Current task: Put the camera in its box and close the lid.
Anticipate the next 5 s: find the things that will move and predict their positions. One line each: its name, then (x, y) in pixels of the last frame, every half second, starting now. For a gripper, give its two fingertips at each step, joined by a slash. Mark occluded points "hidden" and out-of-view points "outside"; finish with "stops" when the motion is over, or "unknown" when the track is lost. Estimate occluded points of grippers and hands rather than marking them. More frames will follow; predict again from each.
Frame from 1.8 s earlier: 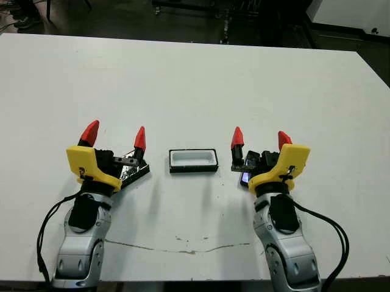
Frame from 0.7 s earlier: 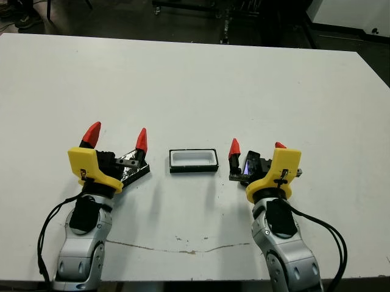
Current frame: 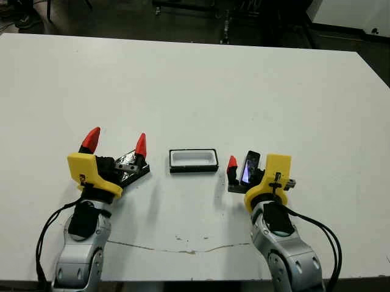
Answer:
small black camera: (250, 169) (250, 169) (250, 169) (250, 169) (250, 169) (250, 169) (253, 170) (257, 171) (256, 139) (255, 107) (242, 96)
right gripper: (232, 156)/(274, 159) (233, 157)/(275, 160) (234, 158)/(276, 162) (234, 162)/(275, 166) (233, 166)/(274, 170) (234, 166)/(275, 171) (246, 169)/(266, 171) (249, 170)/(265, 171) (248, 142)/(264, 138) (247, 114)/(263, 106) (239, 105)/(251, 92)

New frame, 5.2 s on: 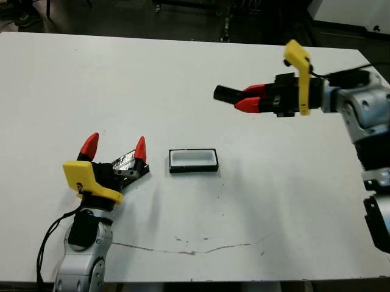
small black camera: (235, 97) (204, 119) (194, 137) (193, 149) (195, 155) stops
right gripper: (234, 106)/(243, 91) (206, 127)/(209, 111) (198, 145)/(198, 129) (196, 156)/(195, 140) (199, 162)/(197, 146) (196, 163)/(195, 147) (194, 164)/(191, 149) (191, 169)/(186, 150) (194, 170)/(188, 140) (197, 154)/(195, 117) (201, 97)/(218, 61)

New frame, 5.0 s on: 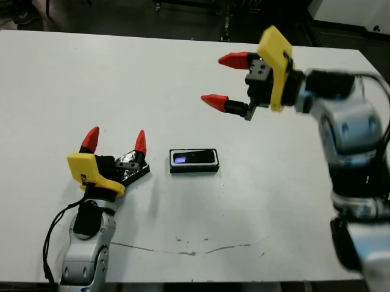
left gripper: (98, 127)/(143, 130) (97, 127)/(142, 130) (98, 127)/(142, 130) (98, 127)/(143, 130) (98, 127)/(143, 130) (99, 127)/(143, 130) (93, 125)/(139, 129) (71, 99)/(120, 123) (94, 97)/(121, 131) (109, 111)/(130, 145) (119, 130)/(138, 162)
right gripper: (201, 97)/(218, 61) (211, 106)/(223, 91) (210, 121)/(211, 118) (200, 142)/(201, 140) (198, 156)/(199, 153) (199, 156)/(200, 153) (230, 118)/(232, 116) (259, 110)/(262, 108) (256, 116)/(259, 113) (255, 118)/(258, 116) (255, 119)/(258, 117)

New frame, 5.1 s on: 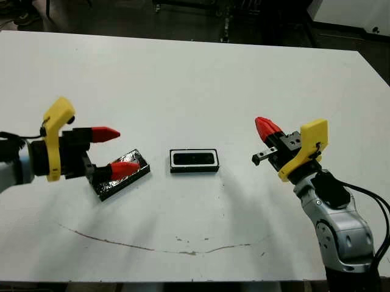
glossy black box lid: (118, 175) (118, 175) (118, 175) (118, 175) (118, 175) (118, 175) (118, 175) (119, 176) (122, 176) (120, 147) (141, 133)
left gripper: (120, 134)/(140, 166) (114, 140)/(138, 170) (116, 152)/(140, 181) (112, 150)/(136, 179) (116, 157)/(138, 185) (115, 159)/(137, 187) (112, 164)/(135, 192) (112, 166)/(128, 187) (115, 167)/(130, 186) (112, 138)/(128, 155) (134, 122)/(146, 143)
right gripper: (255, 119)/(258, 117) (255, 123)/(258, 121) (255, 124)/(258, 122) (255, 125)/(258, 122) (253, 128)/(257, 125) stops

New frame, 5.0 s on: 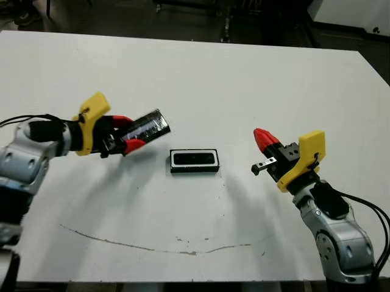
glossy black box lid: (141, 133) (161, 136) (165, 138) (169, 139) (171, 144) (172, 150) (173, 155) (172, 156) (174, 157) (175, 157) (178, 157)
left gripper: (134, 122)/(146, 143) (155, 126)/(163, 146) (160, 128)/(166, 147) (164, 129)/(169, 148) (166, 134)/(172, 153) (167, 139)/(171, 159) (169, 144)/(171, 164) (168, 145)/(171, 166) (170, 145)/(173, 167) (172, 145)/(175, 168) (175, 146)/(179, 169)

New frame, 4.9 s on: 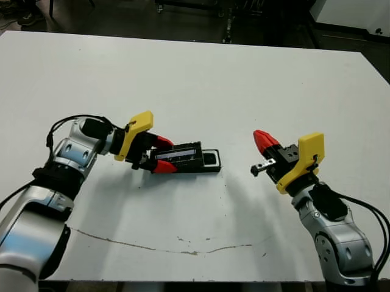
glossy black box lid: (177, 158) (182, 157) (183, 157) (185, 158) (188, 158) (190, 158) (195, 158) (199, 158) (202, 159) (201, 160) (198, 160)
left gripper: (174, 145)/(177, 169) (181, 147)/(186, 171) (180, 147)/(188, 172) (185, 146)/(191, 172) (189, 146)/(193, 172) (191, 146)/(195, 172) (194, 146)/(198, 172) (199, 146)/(203, 172) (203, 146)/(207, 173) (209, 145)/(210, 173) (216, 140)/(218, 173)

